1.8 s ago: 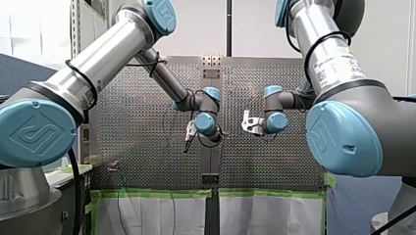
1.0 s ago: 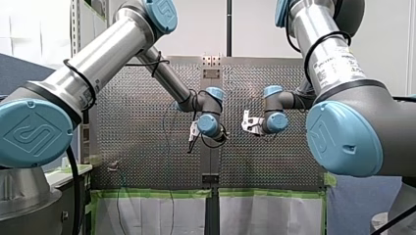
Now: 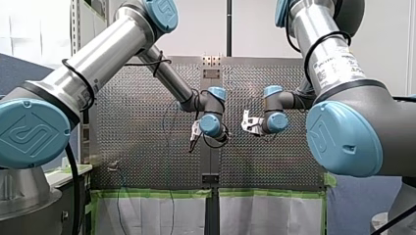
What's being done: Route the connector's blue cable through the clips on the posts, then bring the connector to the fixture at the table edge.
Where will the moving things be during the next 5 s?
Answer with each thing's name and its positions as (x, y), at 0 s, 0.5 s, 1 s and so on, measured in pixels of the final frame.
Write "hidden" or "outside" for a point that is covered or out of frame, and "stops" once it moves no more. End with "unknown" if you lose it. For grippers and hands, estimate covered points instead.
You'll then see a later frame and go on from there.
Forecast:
thin blue cable: (170, 148) (170, 148) (170, 148) (170, 148) (170, 148) (170, 148) (170, 148) (170, 146) (170, 144) (171, 141) (171, 139)
robot's left gripper: (224, 136) (226, 130) (220, 120) (216, 111) (210, 102) (203, 92) (194, 91) (190, 110) (183, 121) (174, 134) (164, 146)
robot's right gripper: (256, 130) (256, 130) (257, 130) (256, 130) (256, 131) (257, 131) (258, 131) (259, 128) (261, 114) (270, 105) (289, 99)

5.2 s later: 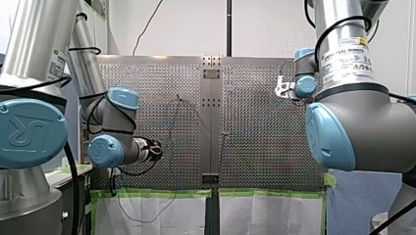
robot's right gripper: (295, 94) (302, 95) (309, 95) (320, 101) (312, 98) (306, 98) (305, 98) (309, 98) stops

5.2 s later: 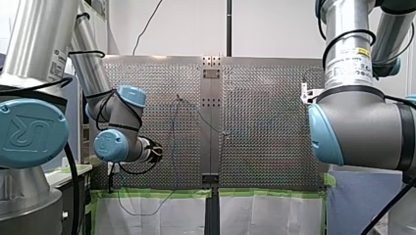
robot's right gripper: (309, 98) (309, 98) (311, 100) (310, 100) (308, 98) (308, 99) (306, 99) (305, 99) (303, 99) (300, 100) (297, 102)

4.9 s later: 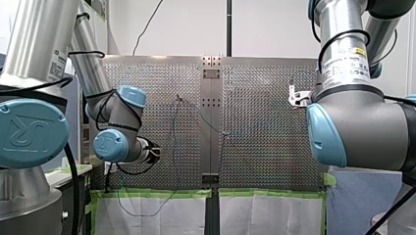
robot's left gripper: (157, 154) (157, 154) (157, 154) (157, 154) (157, 154) (156, 152) (159, 142) (158, 138) stops
robot's right gripper: (298, 101) (295, 103) (293, 104) (292, 107) (286, 107) (274, 104) (264, 97) (255, 94) (247, 116) (240, 130) (228, 130)

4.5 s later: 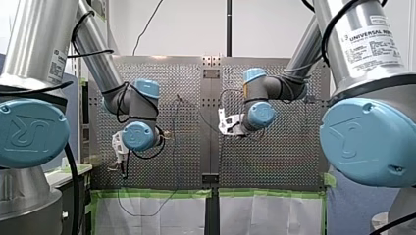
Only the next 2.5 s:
robot's right gripper: (240, 130) (228, 130) stops

